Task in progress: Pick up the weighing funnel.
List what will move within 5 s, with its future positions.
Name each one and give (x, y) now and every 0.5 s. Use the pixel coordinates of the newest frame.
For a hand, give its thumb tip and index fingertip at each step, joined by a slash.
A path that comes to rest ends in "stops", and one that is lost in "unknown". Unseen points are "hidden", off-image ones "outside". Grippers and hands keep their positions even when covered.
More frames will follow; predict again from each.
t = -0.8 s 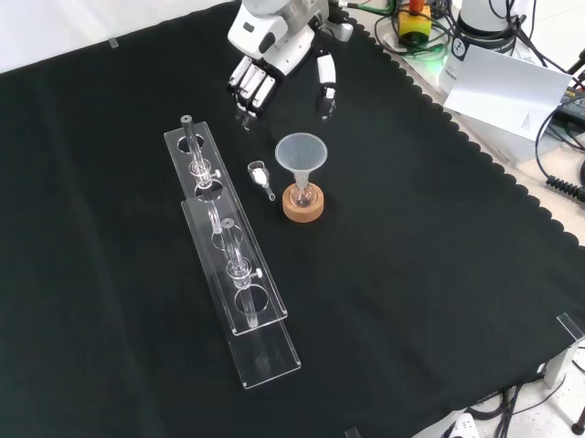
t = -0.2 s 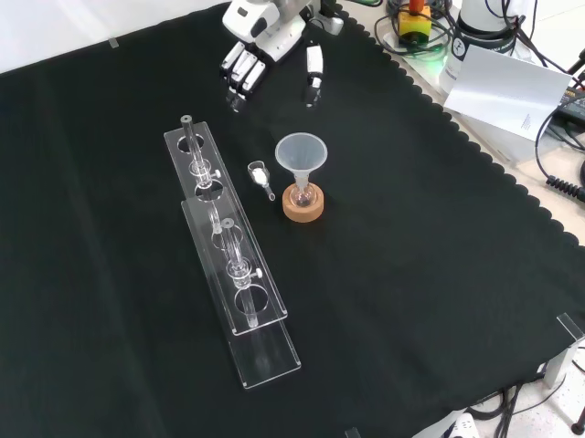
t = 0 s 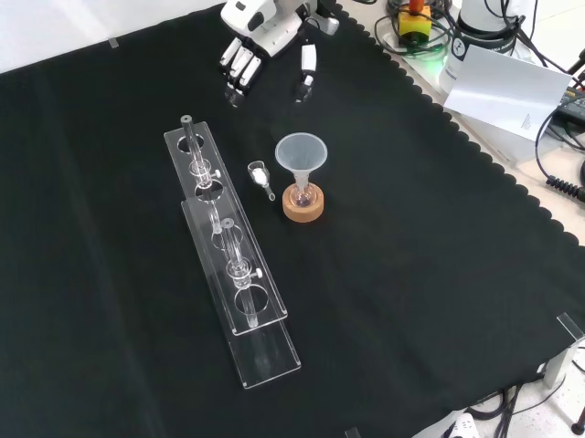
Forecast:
white five-fingered robot hand: (298, 101)/(235, 106) (287, 107)/(231, 110) (284, 127)/(230, 133) (280, 142)/(227, 147) (280, 150)/(228, 156) (281, 157)/(231, 164) (281, 164)/(233, 173) (282, 167)/(235, 176) (282, 170)/(236, 179) stops

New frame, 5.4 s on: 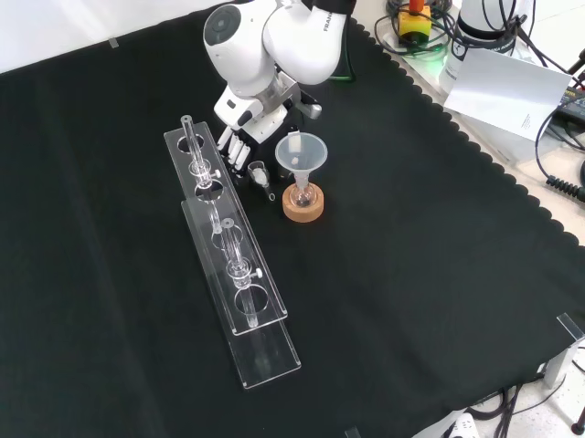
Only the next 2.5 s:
white five-fingered robot hand: (283, 175)/(239, 183) (279, 174)/(236, 182) (274, 172)/(236, 177) (277, 175)/(242, 180) (274, 172)/(243, 176) (272, 170)/(245, 171)

